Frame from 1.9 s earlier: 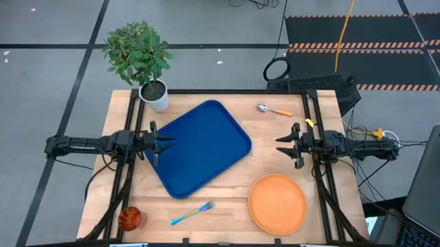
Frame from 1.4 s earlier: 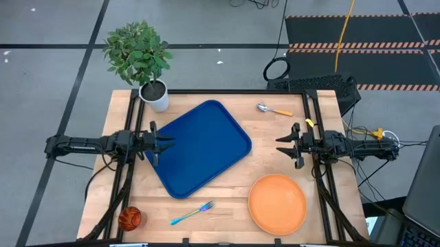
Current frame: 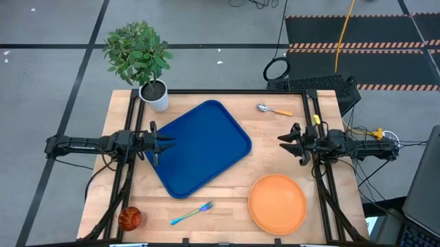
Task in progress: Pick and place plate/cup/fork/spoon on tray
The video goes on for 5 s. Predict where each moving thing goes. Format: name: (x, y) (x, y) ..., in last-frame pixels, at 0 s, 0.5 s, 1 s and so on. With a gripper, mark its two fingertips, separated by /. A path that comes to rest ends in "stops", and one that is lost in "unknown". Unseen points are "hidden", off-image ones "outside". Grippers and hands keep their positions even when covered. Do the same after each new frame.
robot's left gripper: (176, 140)/(176, 144) (176, 140)/(176, 144) (175, 139)/(176, 144) (166, 128)/(166, 133) (165, 128)/(165, 133) (167, 128)/(167, 133) (166, 118)/(168, 122) (162, 113)/(164, 118) (182, 103)/(184, 108) (198, 104)/(198, 110) (196, 105)/(197, 110)
robot's right gripper: (280, 144)/(278, 138) (281, 140)/(280, 134) (285, 131)/(285, 125) (286, 126)/(287, 118) (253, 121)/(256, 112) (239, 121)/(242, 112) (246, 114)/(250, 106) (257, 108)/(261, 101) (267, 105)/(271, 99) (272, 112)/(274, 105) (274, 113)/(276, 107)

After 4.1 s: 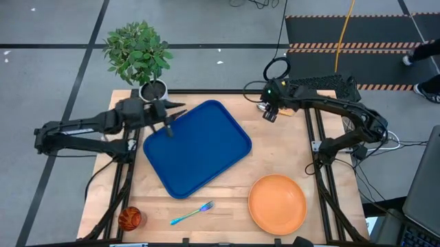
spoon with orange handle: (274, 110) (274, 110) (274, 110) (274, 110) (275, 111) (280, 111) (259, 119) (232, 123) (224, 123) stops
robot's left gripper: (187, 105)/(189, 111) (197, 104)/(198, 109) (196, 106)/(197, 111) (196, 106)/(197, 111) (196, 107)/(197, 112) (196, 107)/(197, 112) (196, 103)/(197, 108) (192, 101)/(193, 106) (180, 98)/(182, 103) (176, 99)/(177, 104) (176, 99)/(177, 105)
robot's right gripper: (268, 105)/(271, 98) (274, 113)/(276, 106) (274, 111)/(276, 105) (274, 111)/(276, 105) (273, 112)/(275, 107) (280, 113)/(281, 112) (266, 119)/(266, 119) (230, 122)/(230, 121) (227, 123)/(228, 122) (223, 123)/(224, 123) (223, 125)/(225, 123)

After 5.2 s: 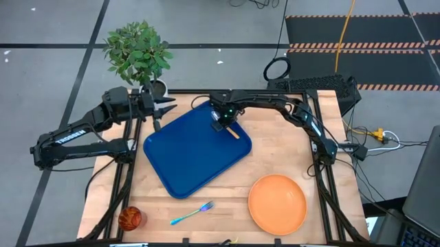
spoon with orange handle: (225, 125) (225, 126) (224, 127) (224, 127) (229, 126) (233, 128) (234, 128) (235, 130) (237, 133) (239, 135) (241, 139)
blue tray: (197, 149) (197, 149) (197, 149) (197, 149) (201, 148) (205, 149) (206, 150) (207, 151) (208, 152) (209, 154) (211, 156)
robot's right gripper: (224, 126)/(226, 125) (223, 129)/(227, 126) (223, 129)/(227, 125) (227, 112)/(231, 109) (240, 127)/(243, 124) (253, 134)/(258, 131) (254, 137)/(258, 134) (255, 146)/(260, 143) (257, 154)/(261, 151) (260, 164)/(265, 161) (262, 170)/(266, 167)

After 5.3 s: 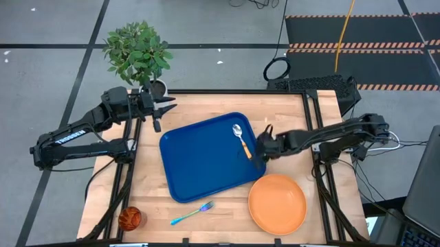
blue tray: (212, 157) (212, 157) (212, 157) (213, 156) (213, 156) (213, 156) (214, 155) (217, 154) (219, 154) (217, 151) (213, 146)
robot's right gripper: (258, 154)/(263, 151) (243, 121)/(246, 117) (234, 114)/(234, 109) (233, 118)/(233, 114) (232, 114)/(232, 109) (231, 113)/(231, 108) (235, 114)/(235, 109) (242, 115)/(244, 111) (247, 117)/(250, 113) (250, 117)/(253, 114) (253, 119)/(256, 116)

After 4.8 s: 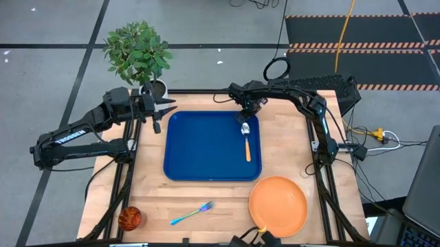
spoon with orange handle: (247, 141) (250, 144) (249, 143) (249, 144) (255, 145) (254, 147) (259, 148) stops
blue tray: (212, 146) (214, 147) (214, 146) (214, 148) (221, 152) (221, 154) (225, 155) stops
orange plate: (278, 207) (278, 207) (278, 207) (278, 207) (281, 209) (282, 210) (285, 213) stops
robot's right gripper: (250, 118)/(253, 115) (255, 118)/(257, 115) (253, 118)/(254, 113) (252, 118)/(253, 114) (255, 120)/(256, 116) (256, 121)/(258, 117) (261, 122)/(263, 118) (258, 117)/(261, 113) (255, 136)/(257, 132) (273, 164)/(275, 159) (283, 185)/(285, 180)

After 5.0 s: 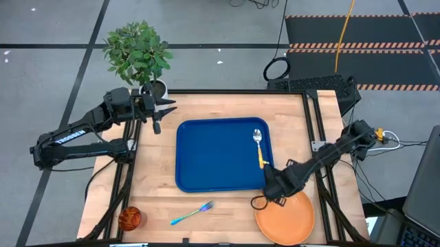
orange plate: (285, 213) (285, 213) (280, 213) (261, 191) (242, 170) (227, 155) (220, 154) stops
robot's right gripper: (283, 185)/(285, 180) (292, 184)/(294, 180) (292, 192)/(293, 191) (283, 191)/(283, 191) (259, 167)/(259, 167) (246, 137)/(246, 137) (236, 136)/(236, 136) (235, 134)/(235, 134) (231, 133)/(231, 132) (233, 134)/(235, 131) (232, 124)/(235, 120)

